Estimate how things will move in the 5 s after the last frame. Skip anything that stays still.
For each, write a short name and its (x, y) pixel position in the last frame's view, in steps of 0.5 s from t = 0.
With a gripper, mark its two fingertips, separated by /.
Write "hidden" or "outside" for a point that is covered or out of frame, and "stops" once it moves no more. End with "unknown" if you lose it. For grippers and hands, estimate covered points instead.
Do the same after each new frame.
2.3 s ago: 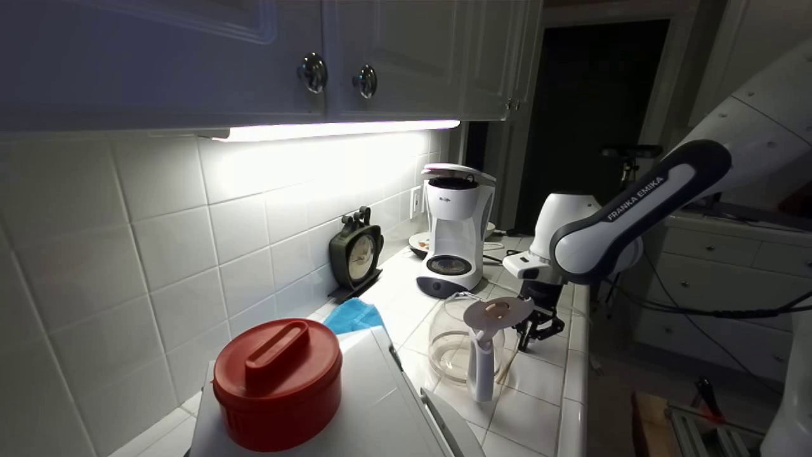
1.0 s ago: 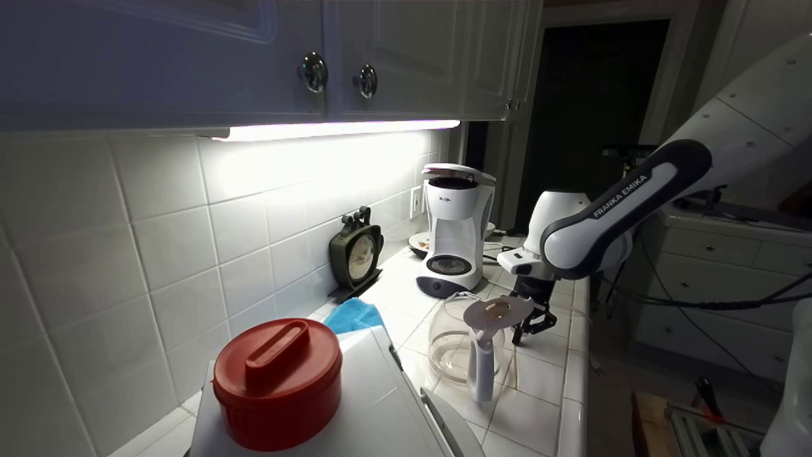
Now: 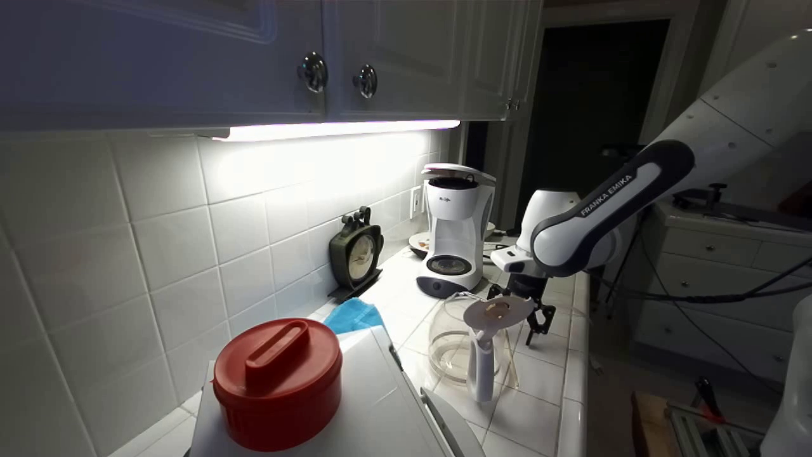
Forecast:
gripper: (495, 328)/(527, 341) (496, 329)/(513, 337) (506, 334)/(507, 334) (503, 333)/(505, 334) (506, 326)/(508, 326) (502, 317)/(517, 322) (496, 316)/(525, 325) (500, 326)/(524, 332) (511, 329)/(519, 331) stops

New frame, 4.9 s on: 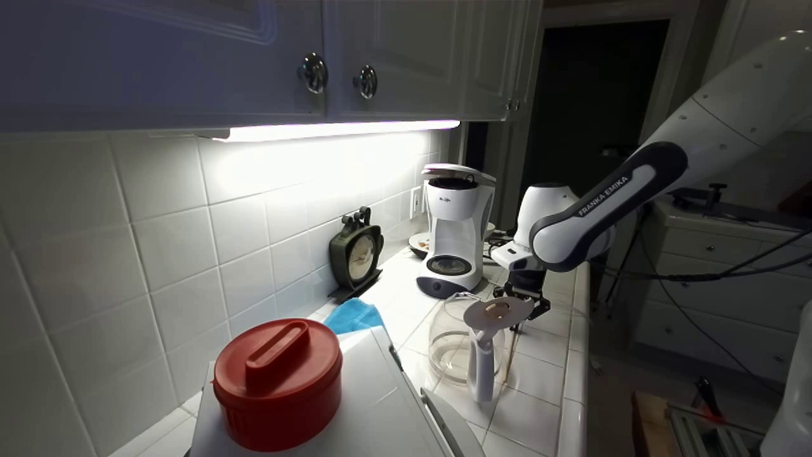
thin wooden stick: (511, 355) (520, 339) (509, 328) (504, 305) (492, 287) (490, 284) (490, 284) (492, 280) (485, 269) (477, 271) (472, 279)
gripper: (513, 327)/(515, 328) (510, 313)/(512, 314) (512, 293)/(514, 294) (509, 269)/(511, 270) (499, 250)/(501, 251) (498, 249)/(500, 250) (500, 248)/(502, 249) (502, 243)/(504, 244) (492, 230)/(494, 231) (481, 232)/(483, 233) (473, 243)/(475, 244)

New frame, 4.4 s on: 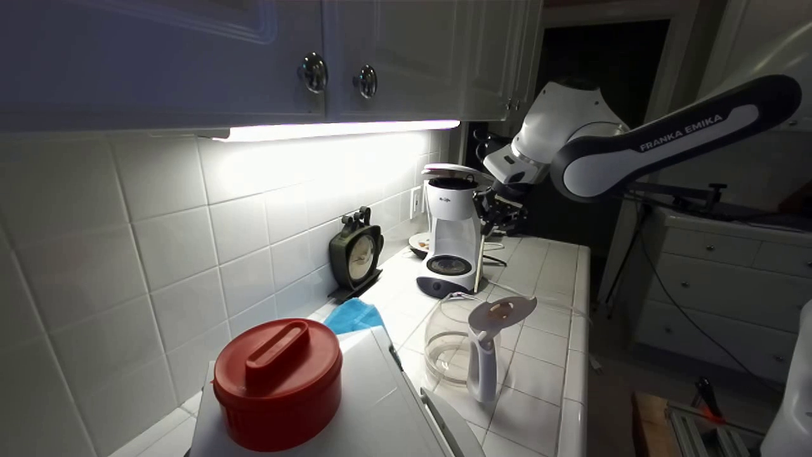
thin wooden stick: (478, 269) (473, 277) (468, 286) (465, 289) (463, 290) (462, 293) (462, 296) (461, 301) (459, 313) (458, 317) (458, 319)
gripper: (483, 230)/(485, 231) (475, 241)/(477, 242) (466, 246)/(468, 246) (463, 250)/(465, 251) (461, 253)/(463, 254) (461, 250)/(463, 250) (459, 255)/(461, 255) (456, 254)/(458, 253) (450, 263)/(452, 263) stops

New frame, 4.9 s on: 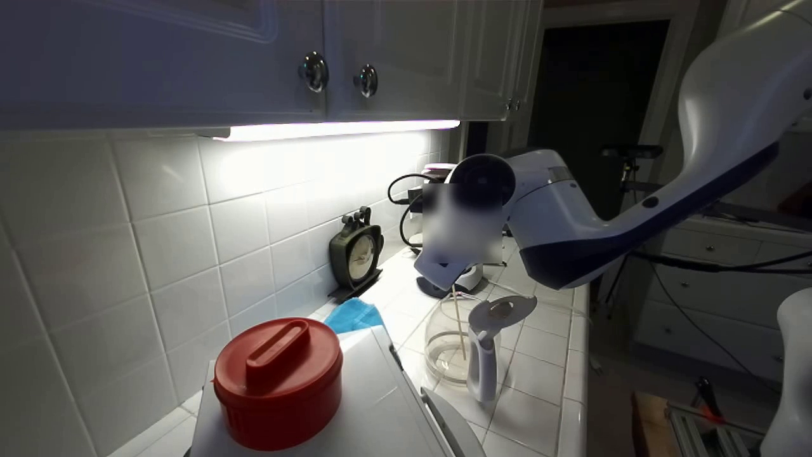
gripper: (448, 268)/(450, 267) (447, 272)/(450, 272) (447, 269)/(449, 269) (443, 275)/(445, 275) (438, 280)/(440, 279) (442, 277)/(444, 277) (442, 275)/(443, 274) (433, 274)/(435, 274) (439, 273)/(441, 273) (453, 269)/(454, 269) (460, 266)/(461, 265)

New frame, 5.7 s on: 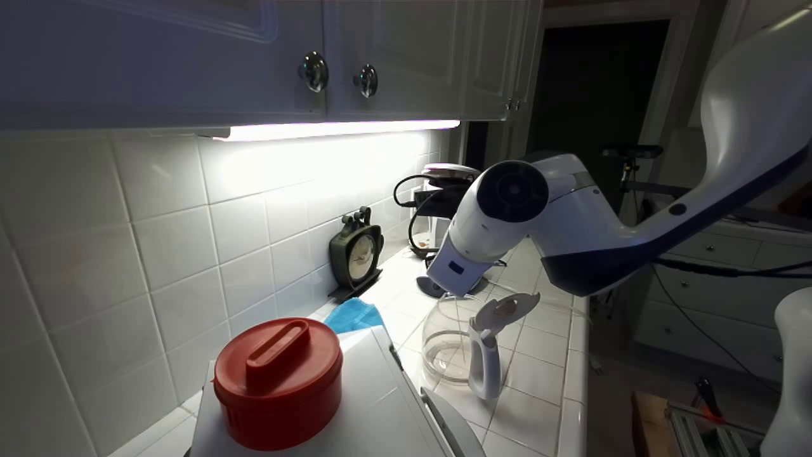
thin wooden stick: (457, 319) (456, 320) (460, 316) (463, 311) (457, 307) (453, 301) (454, 290) (455, 279) (459, 273) (466, 272) (476, 268)
gripper: (449, 270)/(451, 269) (446, 278)/(448, 278) (456, 270)/(458, 270) (458, 267)/(459, 267) (450, 263)/(452, 263) (449, 258)/(451, 258) (454, 244)/(456, 244) (460, 235)/(462, 235) (468, 231)/(470, 232) (482, 237)/(483, 238) (495, 233)/(496, 234)

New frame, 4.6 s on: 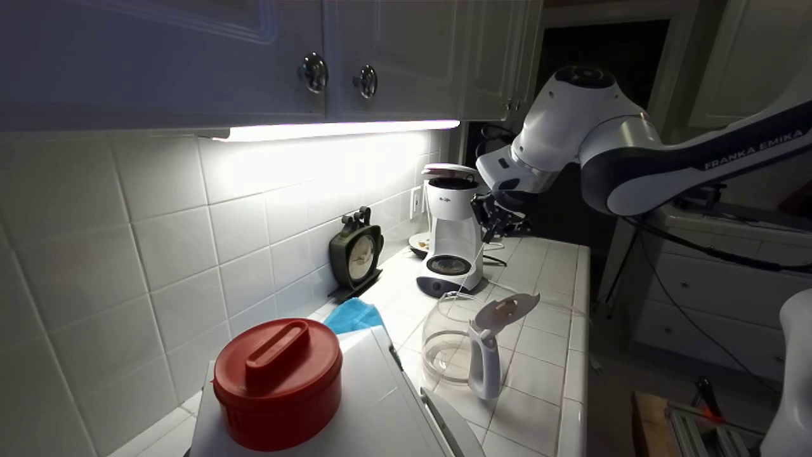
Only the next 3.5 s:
thin wooden stick: (467, 272) (478, 267) (487, 253) (493, 259) (496, 281) (506, 306) (516, 330) (516, 330)
gripper: (485, 237)/(486, 238) (496, 231)/(498, 232) (507, 217)/(509, 218) (516, 224)/(518, 225) (515, 247)/(516, 248) (509, 253)/(523, 266) (517, 249)/(540, 275) (534, 236)/(550, 260)

